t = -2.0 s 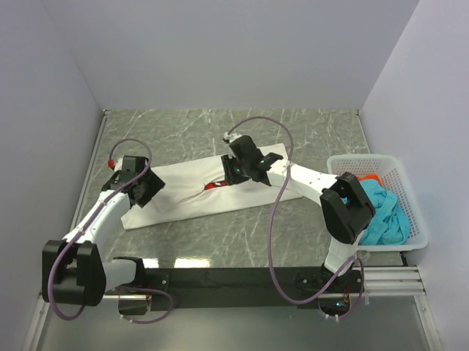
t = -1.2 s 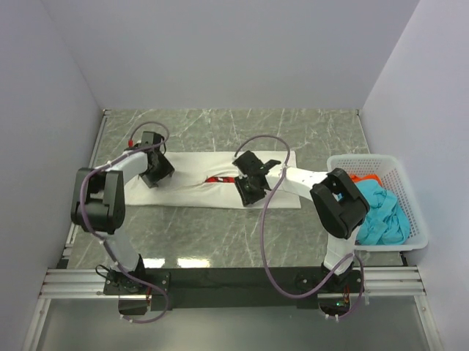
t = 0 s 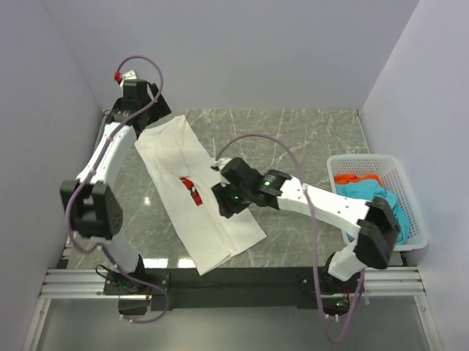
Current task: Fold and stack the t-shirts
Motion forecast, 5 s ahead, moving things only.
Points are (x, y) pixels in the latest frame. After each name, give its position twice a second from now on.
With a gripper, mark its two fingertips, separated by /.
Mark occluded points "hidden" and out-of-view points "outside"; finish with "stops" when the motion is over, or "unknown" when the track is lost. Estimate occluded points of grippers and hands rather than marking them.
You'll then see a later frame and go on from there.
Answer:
white t-shirt with red print: (197, 195) (197, 195) (197, 195) (193, 183) (193, 180) (193, 180) (193, 180) (193, 180) (193, 180) (198, 185) (203, 187)
robot's left gripper: (146, 121)/(167, 110) (171, 164)/(186, 156) (177, 166)/(189, 161) (174, 148)/(192, 144) (170, 163)/(192, 153) (176, 247)/(196, 237) (180, 254)/(194, 247) (182, 254)/(194, 248) (186, 253)/(194, 249) (194, 252)/(194, 252) (208, 265)/(208, 265)
robot's right gripper: (220, 214)/(229, 207) (246, 228)/(256, 223) (244, 230)/(254, 225) (241, 229)/(250, 225) (247, 214)/(257, 211) (247, 218)/(257, 217) (247, 221)/(257, 220) (248, 221)/(257, 219) (245, 223)/(254, 221) (251, 225)/(251, 225) (271, 237)/(271, 237)

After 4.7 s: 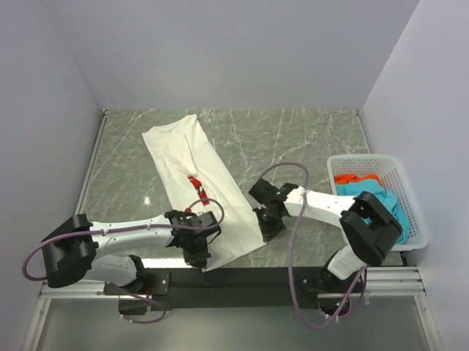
white t-shirt with red print: (204, 192) (201, 182) (198, 174) (196, 172) stops
robot's left gripper: (204, 267)/(204, 267) (199, 238)/(199, 238) (174, 207)/(174, 207) (170, 194)/(170, 194) (171, 194)/(171, 194) (171, 192)/(171, 192) (172, 194)/(172, 194) (160, 194)/(179, 182) (191, 209)/(193, 208) (195, 214)/(195, 214) (192, 213)/(193, 213)
robot's right gripper: (265, 239)/(265, 239) (257, 210)/(257, 210) (235, 179)/(235, 179) (231, 170)/(231, 170) (229, 173)/(229, 173) (229, 173)/(229, 173) (229, 172)/(229, 172) (231, 169)/(237, 169) (219, 181)/(221, 180) (206, 174)/(208, 174) (215, 156)/(219, 156)

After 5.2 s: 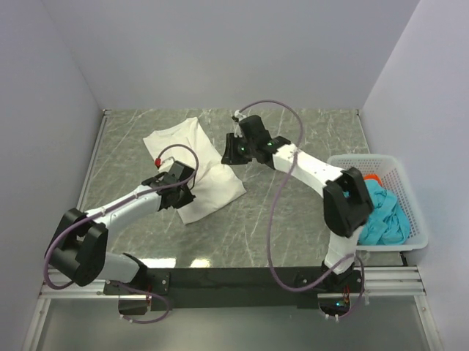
robot's left gripper: (188, 201)/(190, 201) (185, 202)/(186, 201) (180, 198)/(180, 198) (168, 175)/(169, 174) (168, 166)/(174, 162) (198, 183)/(202, 182) (189, 159)/(192, 158) (184, 172)/(193, 166) (179, 201)/(184, 197) (170, 193)/(185, 183) (180, 212)/(180, 211)
robot's right gripper: (222, 162)/(227, 161) (229, 185)/(232, 185) (220, 193)/(222, 194) (220, 192)/(223, 192) (223, 191)/(225, 191) (226, 188)/(228, 188) (229, 191)/(232, 191) (233, 180)/(236, 180) (240, 197)/(243, 197) (239, 201)/(243, 203) (224, 189)/(225, 189)

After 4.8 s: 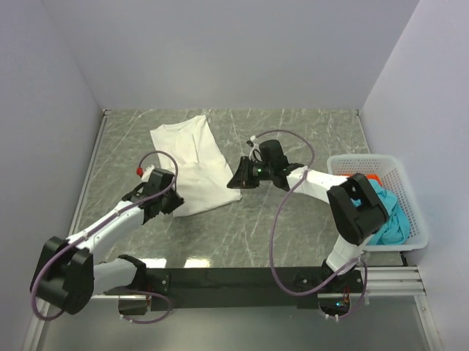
white t-shirt with red print: (196, 167) (196, 167) (202, 176) (207, 181) stops
robot's left gripper: (180, 204)/(183, 201) (180, 211)/(180, 211) (176, 227)/(176, 227) (177, 198)/(177, 198) (173, 192)/(173, 192) (165, 188)/(168, 185) (177, 209)/(185, 202) (184, 225)/(188, 222) (185, 226)/(187, 224) (183, 226)/(184, 225) (182, 227)/(184, 226)
robot's right gripper: (228, 186)/(229, 186) (229, 193)/(229, 193) (237, 209)/(238, 210) (226, 168)/(227, 168) (233, 173)/(233, 173) (236, 171)/(236, 172) (247, 193)/(249, 194) (249, 210)/(251, 211) (250, 219)/(250, 219) (248, 204)/(248, 204) (234, 189)/(234, 189)

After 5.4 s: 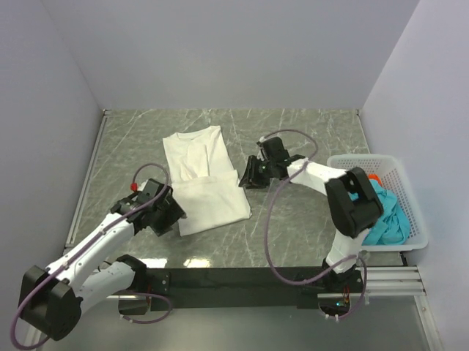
white t-shirt with red print: (207, 181) (207, 181) (207, 181) (207, 181) (207, 181) (207, 181) (208, 182) (214, 191) (218, 205) stops
robot's left gripper: (171, 228)/(185, 217) (170, 234)/(185, 224) (176, 235)/(187, 230) (185, 231)/(185, 231) (185, 231)/(185, 231) (186, 231)/(186, 231) (186, 232)/(186, 232) (190, 233)/(190, 233) (188, 246)/(188, 246) (185, 242)/(185, 242) (182, 216)/(182, 216)
robot's right gripper: (239, 185)/(245, 187) (250, 201)/(262, 202) (249, 211)/(261, 212) (247, 215)/(259, 215) (244, 214)/(254, 214) (245, 215)/(253, 215) (246, 216)/(246, 216) (259, 222)/(259, 222) (269, 239)/(269, 239) (267, 230)/(267, 230) (259, 207)/(259, 207)

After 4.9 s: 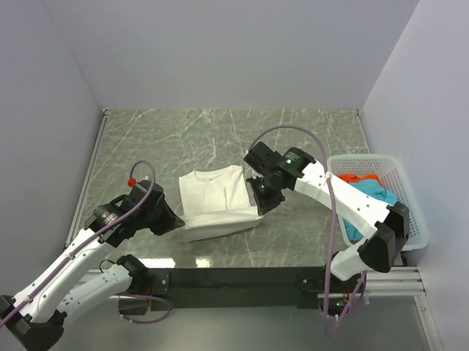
white t-shirt with red print: (218, 204) (218, 200) (217, 198) (216, 195) (215, 196) (221, 210) (224, 214) (224, 206) (224, 199) stops
robot's left gripper: (182, 223)/(182, 223) (181, 201)/(181, 201) (179, 190)/(179, 190) (179, 183)/(179, 183) (184, 191)/(184, 191) (191, 211)/(191, 211) (191, 193)/(191, 193) (193, 181)/(193, 181) (195, 176)/(195, 176) (188, 175)/(200, 169) (196, 178)/(201, 177)
robot's right gripper: (261, 212)/(261, 212) (255, 191)/(255, 191) (249, 180)/(249, 180) (246, 176)/(246, 176) (244, 182)/(244, 182) (256, 210)/(256, 210) (259, 199)/(259, 199) (259, 192)/(259, 192) (256, 187)/(256, 187) (253, 174)/(260, 175) (246, 181)/(252, 181)

